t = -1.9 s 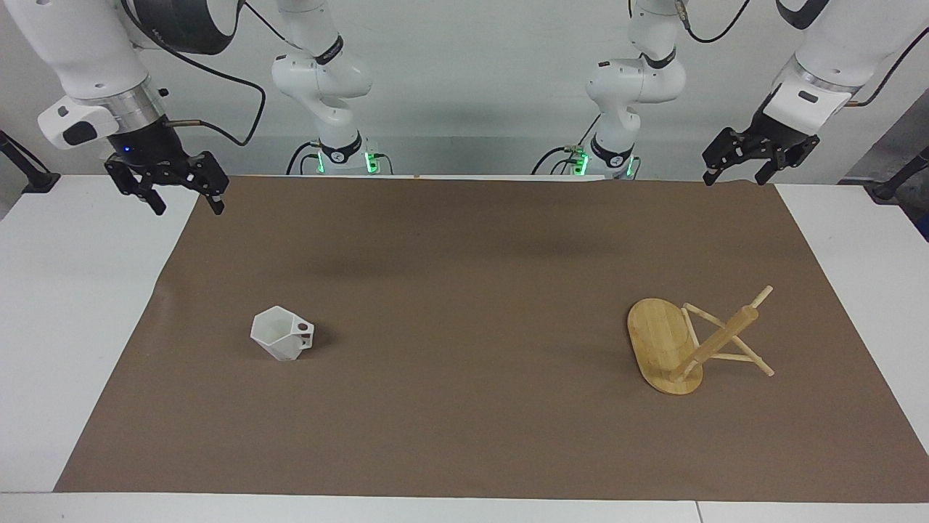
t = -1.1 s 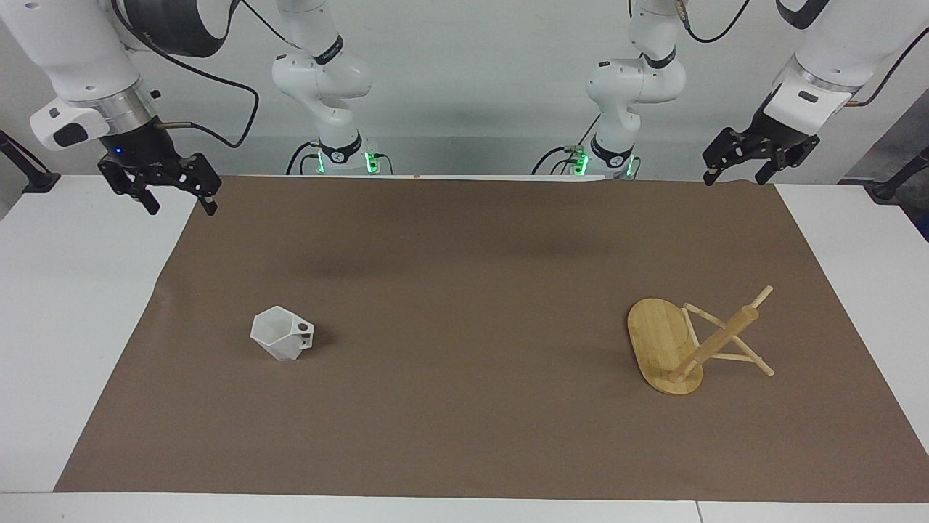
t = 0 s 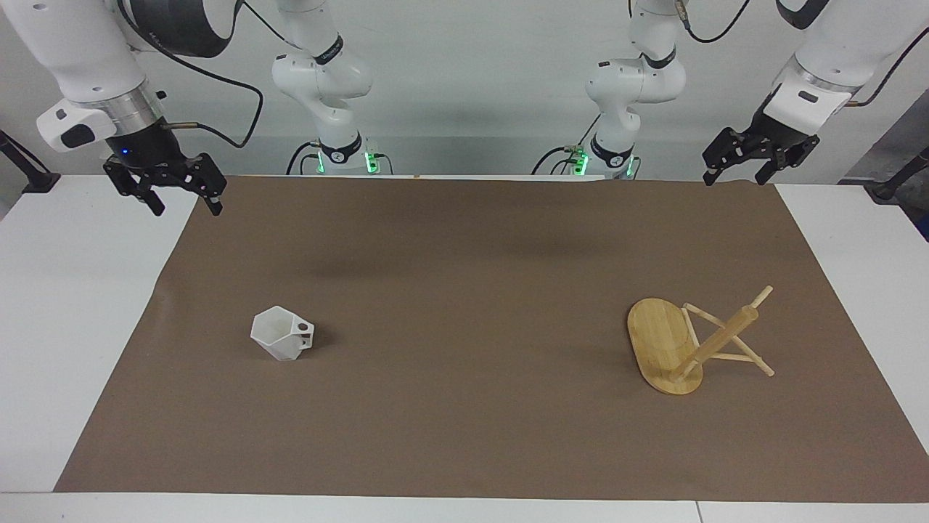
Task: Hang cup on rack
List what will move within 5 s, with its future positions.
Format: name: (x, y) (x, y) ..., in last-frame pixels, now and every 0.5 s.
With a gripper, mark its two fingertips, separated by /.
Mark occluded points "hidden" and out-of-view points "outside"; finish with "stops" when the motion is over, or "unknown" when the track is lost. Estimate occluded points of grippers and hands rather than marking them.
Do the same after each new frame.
robot's right gripper: (174, 214)/(228, 212) (170, 213)/(225, 212) (170, 213)/(224, 212) (179, 224)/(234, 222) (192, 263)/(245, 261) (216, 328)/(263, 327) (223, 341)/(269, 340) (232, 344)/(277, 342) (234, 344)/(276, 342) (248, 346)/(269, 345) (262, 345)/(266, 345)

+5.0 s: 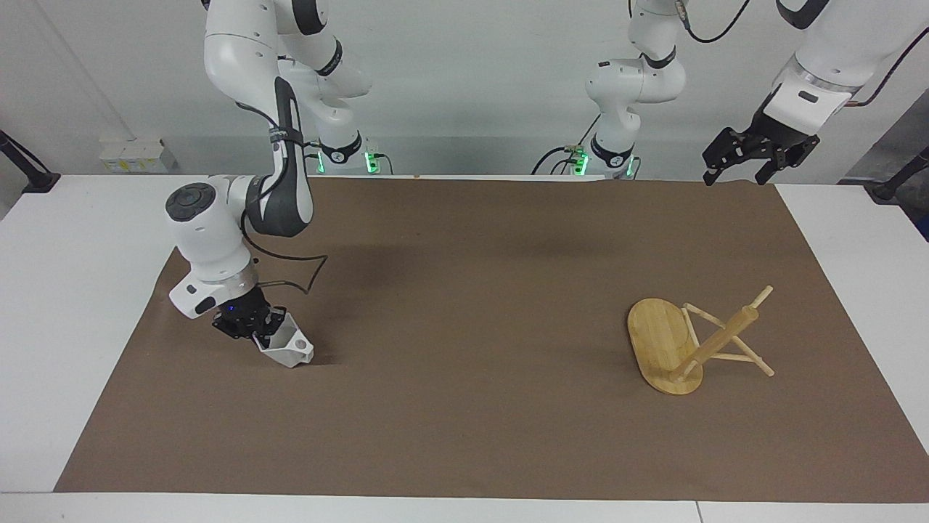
white hexagonal cup: (285, 338) (318, 322) (396, 288) (443, 259) (520, 199) (541, 188) (545, 189) (557, 185) (562, 178) (569, 175) (574, 174)
robot's left gripper: (710, 181)/(758, 180) (710, 181)/(758, 180) (710, 181)/(758, 180) (710, 181)/(758, 180) (707, 181)/(755, 180) (698, 188)/(738, 178) (680, 198)/(692, 176) (649, 232)/(642, 193) (624, 226)/(612, 179) (608, 215)/(598, 167) (603, 207)/(592, 158)
robot's right gripper: (262, 345)/(266, 345) (282, 337)/(286, 336) (365, 305)/(369, 304) (463, 250)/(467, 246) (520, 210)/(523, 205) (519, 211)/(523, 207) (530, 217)/(533, 213) (538, 216)/(541, 211) (543, 208)/(546, 203) (549, 204)/(552, 199) (555, 204)/(558, 199)

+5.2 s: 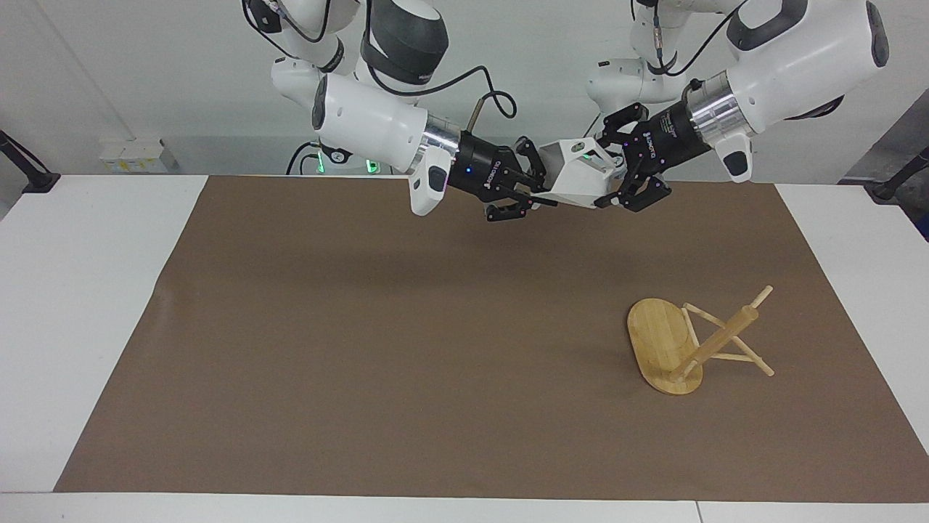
white hexagonal cup: (576, 173) (576, 171) (576, 171) (576, 169) (577, 172) (576, 181) (578, 187) (603, 209) (627, 246) (647, 280) (654, 310)
robot's left gripper: (599, 202)/(588, 154) (590, 205)/(580, 166) (591, 202)/(580, 166) (594, 201)/(582, 165) (597, 201)/(584, 165) (598, 215)/(581, 180) (608, 221)/(588, 186) (642, 241)/(617, 207) (657, 265)/(626, 236) (676, 290)/(641, 264) (676, 315)/(641, 292)
robot's right gripper: (556, 204)/(558, 199) (556, 203)/(558, 198) (556, 201)/(559, 196) (553, 206)/(563, 189) (538, 217)/(566, 173) (503, 237)/(535, 191) (421, 279)/(460, 242) (336, 298)/(385, 278) (255, 256)/(306, 247) (225, 229)/(279, 225) (183, 225)/(236, 227)

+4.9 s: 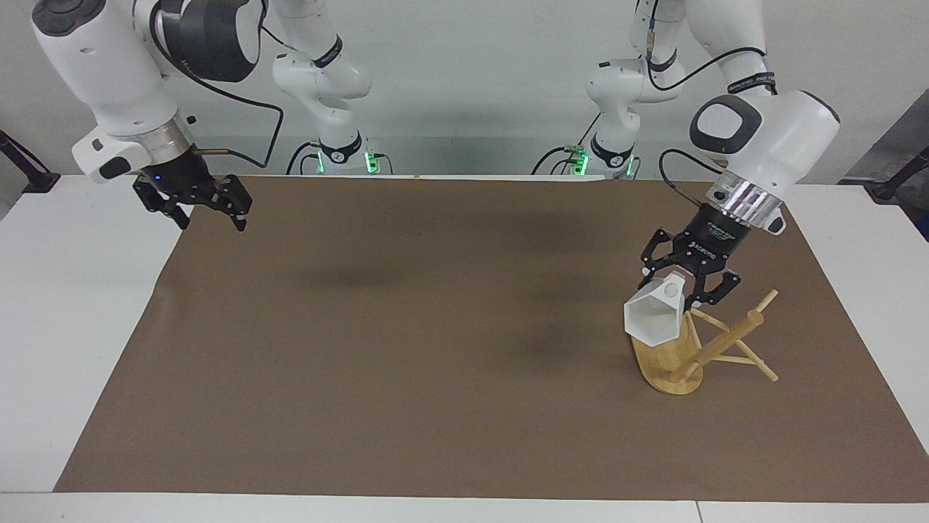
white hexagonal cup: (655, 309) (654, 312) (664, 320) (675, 322) (675, 327) (677, 329) (686, 332) (691, 337) stops
robot's left gripper: (679, 313)/(644, 290) (674, 317)/(640, 297) (682, 320)/(648, 301) (690, 321)/(656, 303) (687, 326)/(653, 310) (686, 324)/(654, 309) (700, 320)/(662, 302) (725, 302)/(677, 278) (720, 271)/(685, 237) (714, 260)/(712, 231) (714, 239)/(749, 226)
robot's right gripper: (190, 225)/(243, 227) (198, 224)/(252, 224) (208, 219)/(263, 218) stops

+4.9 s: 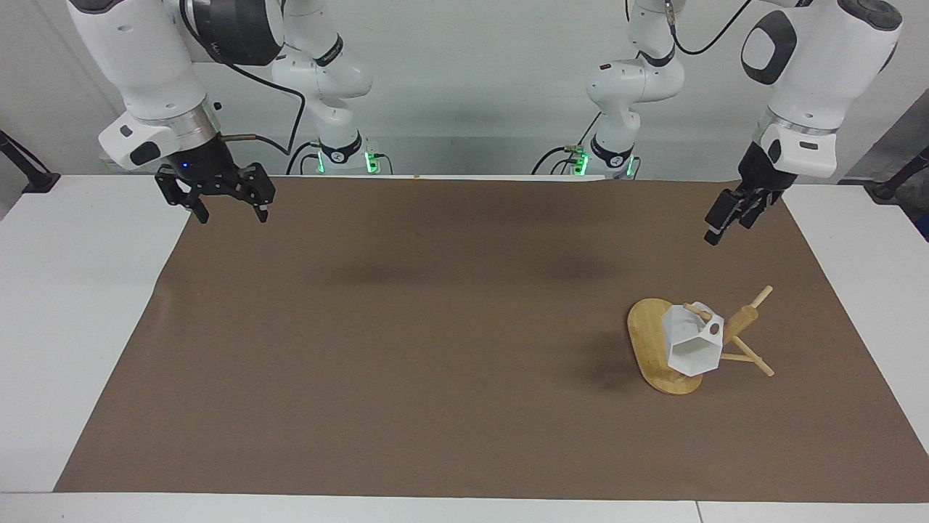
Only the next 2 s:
robot's left gripper: (712, 242)/(741, 225) (716, 219)/(764, 216) (717, 204)/(770, 206) (692, 202)/(748, 207) (692, 193)/(747, 199)

